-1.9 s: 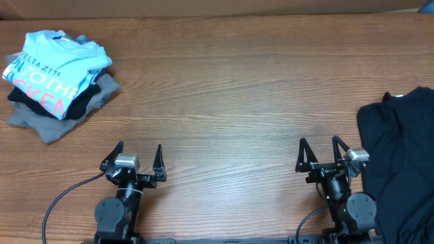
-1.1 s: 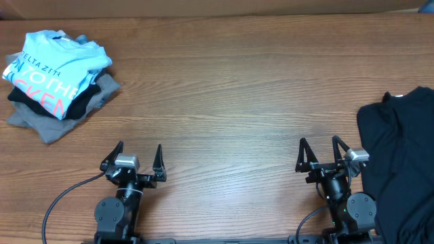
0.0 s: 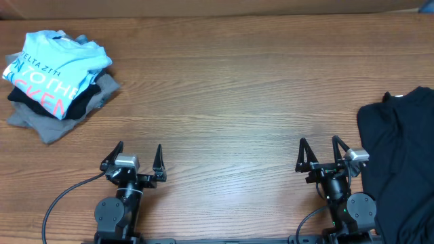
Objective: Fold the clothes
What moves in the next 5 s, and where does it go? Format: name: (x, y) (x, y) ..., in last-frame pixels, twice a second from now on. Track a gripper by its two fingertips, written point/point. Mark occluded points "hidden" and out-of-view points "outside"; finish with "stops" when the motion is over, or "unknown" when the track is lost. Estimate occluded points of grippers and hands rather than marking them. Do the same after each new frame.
black T-shirt: (410, 165) (410, 165) (410, 165) (410, 165) (410, 165) (410, 165) (410, 165) (410, 165) (410, 165) (408, 165) (370, 148)
robot's left gripper: (123, 142)/(159, 144) (123, 142)/(159, 144) (123, 142)/(159, 144) (122, 141)/(158, 144) (119, 136)/(158, 141) (107, 109)/(150, 115) (123, 83)/(163, 88) (128, 85)/(167, 90) (129, 90)/(167, 95) (129, 93)/(167, 98) (125, 93)/(164, 97)
robot's right gripper: (302, 140)/(333, 138) (302, 140)/(333, 138) (302, 140)/(333, 138) (302, 140)/(333, 138) (302, 140)/(334, 134) (303, 116)/(337, 117) (298, 96)/(327, 107) (355, 97)/(375, 120) (353, 114)/(371, 131) (356, 121)/(361, 125) (277, 111)/(277, 111)

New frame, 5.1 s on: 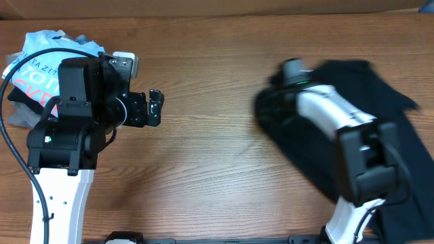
black T-shirt: (361, 144) (336, 139) (312, 134) (302, 131) (302, 131) (278, 132) (238, 132) stops
robot's left gripper: (120, 93)/(160, 97) (101, 79)/(146, 82) (145, 87)/(181, 92) (193, 107)/(212, 113) (191, 118)/(209, 122) (191, 121)/(191, 121) (128, 135)/(129, 135) (117, 122)/(129, 119) (124, 103)/(140, 98) (146, 97)/(161, 96) (147, 96)/(160, 95)
robot's right gripper: (247, 117)/(249, 117) (194, 130)/(213, 124) (272, 65)/(293, 72) (294, 62)/(316, 71) (295, 61)/(318, 71) (299, 63)/(325, 75) (323, 68)/(353, 88) (347, 89)/(371, 111) (349, 104)/(365, 117) (345, 106)/(358, 115) (346, 109)/(347, 110)

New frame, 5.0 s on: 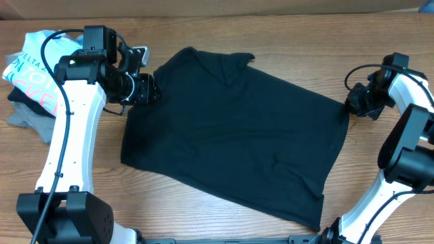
black T-shirt: (238, 132) (262, 117) stops
robot's left gripper: (147, 96)/(160, 95) (146, 95)/(161, 94) (140, 95)/(171, 95) (161, 112)/(183, 116) (172, 121)/(188, 124) (177, 128)/(191, 130) (178, 121)/(192, 123) (183, 123)/(195, 125) (188, 127)/(191, 128) (187, 122)/(188, 122) (177, 122)/(191, 125)
robot's right gripper: (346, 109)/(347, 110) (363, 55)/(369, 60) (365, 53)/(381, 67) (364, 63)/(381, 79) (334, 90)/(351, 106) (322, 112)/(337, 127) (322, 111)/(337, 126) (322, 111)/(337, 126) (322, 111)/(337, 126) (323, 109)/(338, 125) (326, 108)/(341, 125)

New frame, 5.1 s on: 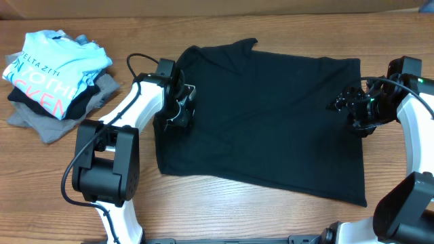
robot's left gripper: (179, 124)/(191, 126) (186, 126)/(191, 127) (184, 127)/(191, 128) (189, 131)/(189, 131) (186, 120)/(186, 120) (185, 107)/(185, 107) stops
robot's right gripper: (326, 108)/(341, 125) (326, 108)/(340, 124) (326, 108)/(340, 124) (326, 108)/(340, 124) (328, 107)/(343, 125) (364, 136)/(374, 158) (356, 172)/(363, 192) (359, 139)/(359, 140) (342, 114)/(342, 114) (333, 100)/(333, 100) (332, 102)/(333, 104)

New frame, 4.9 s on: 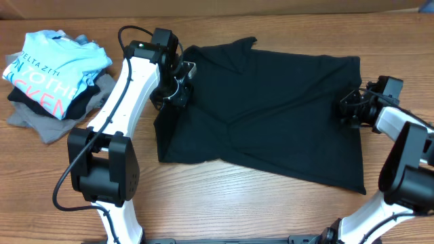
black T-shirt: (265, 112) (265, 112) (262, 111) (257, 109) (255, 109) (256, 109) (256, 109) (255, 109) (254, 107) (253, 103) (253, 100)
robot's left gripper: (185, 107)/(185, 107) (185, 107)/(185, 107) (185, 106)/(185, 106) (185, 107)/(185, 107) (185, 107)/(185, 107) (185, 104)/(185, 104) (185, 103)/(185, 103) (185, 105)/(185, 105) (183, 109)/(184, 109) (182, 99)/(182, 99) (185, 84)/(186, 84)
robot's right gripper: (333, 103)/(334, 104) (308, 75)/(308, 75) (290, 77)/(290, 77) (260, 75)/(260, 75) (306, 58)/(309, 60) (358, 120)/(370, 137) (344, 172)/(350, 185) (341, 188)/(341, 188) (347, 173)/(347, 173) (347, 149)/(348, 149) (352, 137)/(352, 137)

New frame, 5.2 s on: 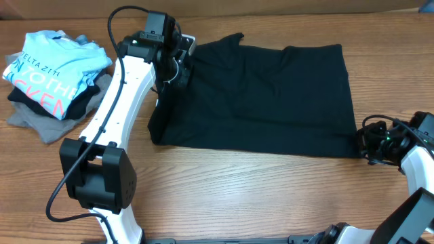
black T-shirt: (254, 98) (254, 96) (255, 96) (255, 96) (255, 96) (255, 96) (255, 96) (255, 96) (258, 95) (261, 94) (264, 94)
robot's left gripper: (186, 78)/(186, 78) (187, 64)/(188, 64) (174, 66)/(194, 72) (157, 92)/(179, 95) (165, 86)/(188, 89) (170, 88)/(193, 93) (171, 90)/(194, 95) (171, 90)/(194, 95) (171, 90)/(194, 95) (170, 89)/(195, 95) (176, 93)/(197, 98)
robot's right gripper: (349, 134)/(349, 134) (353, 127)/(353, 127) (355, 110)/(361, 130) (350, 120)/(356, 139) (355, 133)/(362, 147) (354, 131)/(360, 140) (360, 126)/(370, 137) (360, 126)/(367, 134) (360, 131)/(360, 131) (371, 117)/(371, 117) (374, 113)/(374, 113)

